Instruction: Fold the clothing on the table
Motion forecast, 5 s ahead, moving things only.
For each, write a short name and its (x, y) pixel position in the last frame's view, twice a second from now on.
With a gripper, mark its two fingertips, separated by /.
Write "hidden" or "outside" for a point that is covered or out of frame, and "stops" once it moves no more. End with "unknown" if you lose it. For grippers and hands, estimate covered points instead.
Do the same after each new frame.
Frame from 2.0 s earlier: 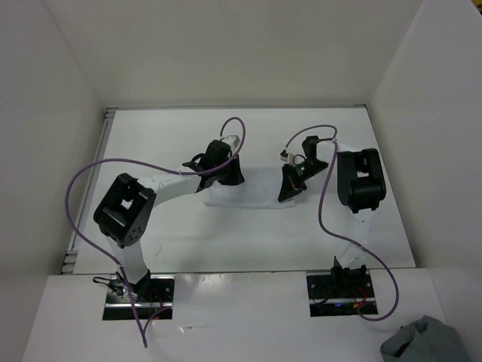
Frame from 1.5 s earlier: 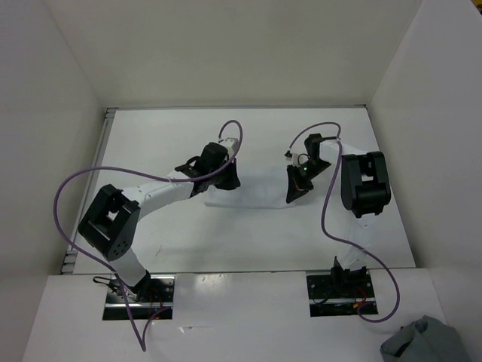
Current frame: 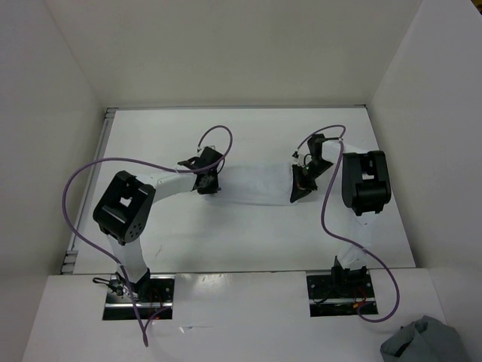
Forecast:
white cloth garment: (255, 185) (267, 179) (267, 179) (267, 179) (267, 179) (272, 178) (273, 173) (273, 169) (270, 169) (265, 176) (264, 182)
robot's left gripper: (211, 190)/(213, 190) (212, 180)/(215, 180) (217, 180)/(220, 180) (217, 180)/(221, 180) (216, 180)/(220, 180) (217, 187)/(221, 187) (223, 186)/(226, 186) (240, 191)/(243, 192) (245, 193)/(248, 193) stops
robot's right gripper: (292, 200)/(292, 200) (305, 173)/(318, 176) (303, 156)/(317, 157) (300, 165)/(310, 166) (298, 166)/(299, 166) (300, 164)/(300, 164) (295, 147)/(295, 147) (275, 149)/(275, 149) (265, 143)/(265, 143) (256, 174)/(256, 174) (248, 178)/(252, 177)

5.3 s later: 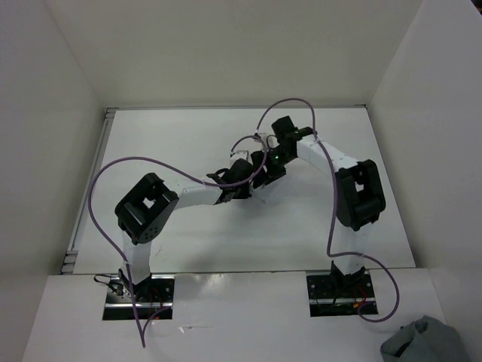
robot's left gripper: (244, 191)/(247, 191) (234, 192)/(238, 192) (249, 160)/(252, 160) (255, 176)/(258, 176) (247, 174)/(250, 173) (240, 175)/(243, 174) (233, 175)/(244, 173) (226, 188)/(245, 178) (231, 186)/(247, 174) (235, 185)/(248, 176) (241, 182)/(241, 181)
robot's right gripper: (254, 186)/(265, 182) (283, 158)/(283, 158) (273, 161)/(273, 161) (269, 165)/(269, 165) (265, 199)/(265, 199) (265, 194)/(265, 194) (267, 203)/(268, 202) (271, 202)/(272, 201) stops

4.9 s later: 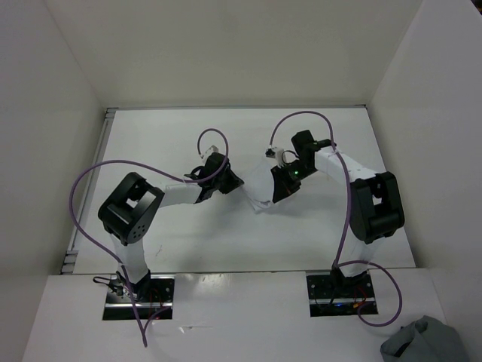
white cloth garment: (261, 186) (255, 183) (250, 180) (247, 176) (248, 175) (246, 176) (245, 176) (242, 177) (238, 177) (233, 177) (241, 179)
robot's left gripper: (241, 182)/(242, 181) (245, 165)/(245, 165) (243, 160)/(244, 160) (253, 142)/(254, 142) (250, 146)/(251, 146) (248, 146)/(248, 146) (248, 145)/(249, 145) (247, 145)/(247, 144) (244, 144)/(245, 144) (242, 141)/(243, 141) (252, 134)/(253, 134)
robot's right gripper: (273, 201)/(274, 200) (274, 200)/(275, 200) (274, 202)/(275, 202) (278, 190)/(280, 188) (280, 184)/(294, 175) (274, 178)/(286, 164) (263, 187)/(273, 172) (270, 177)/(270, 177) (251, 181)/(251, 181) (247, 173)/(247, 173) (268, 165)/(268, 164)

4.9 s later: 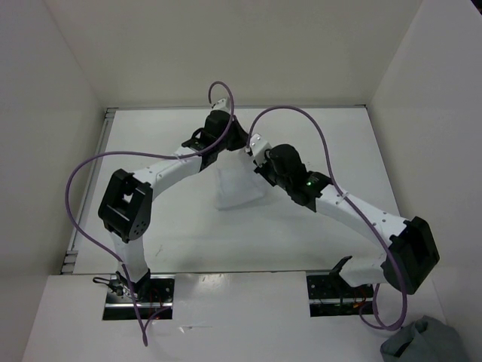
white cloth garment: (240, 181) (244, 172) (242, 170) (237, 171) stops
robot's left gripper: (249, 137)/(250, 137) (249, 131)/(249, 131) (238, 139)/(240, 138) (219, 131)/(231, 123) (200, 129)/(213, 121) (240, 165)/(240, 165) (236, 187)/(236, 187) (231, 186)/(231, 186) (230, 171)/(230, 171) (229, 184)/(229, 184) (222, 174)/(222, 174)
robot's right gripper: (265, 166)/(266, 166) (270, 169)/(270, 169) (251, 173)/(251, 172) (227, 185)/(229, 181) (244, 144)/(251, 138) (247, 175)/(247, 175) (246, 190)/(246, 190) (246, 190)/(246, 190) (241, 151)/(241, 151) (240, 160)/(240, 160) (246, 156)/(246, 156)

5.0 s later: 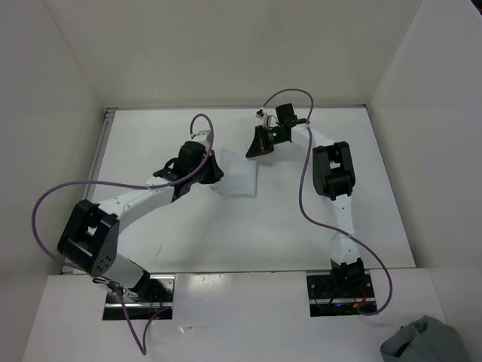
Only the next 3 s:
robot's left gripper: (222, 174)/(222, 174) (226, 192)/(226, 192) (222, 193)/(222, 193) (215, 188)/(215, 188) (192, 158)/(206, 154) (173, 169)/(200, 165) (152, 173)/(181, 170)
robot's right gripper: (246, 156)/(246, 156) (250, 159)/(250, 159) (240, 191)/(240, 191) (237, 199)/(237, 199) (249, 181)/(257, 177) (302, 168)/(323, 162) (316, 173)/(335, 172)

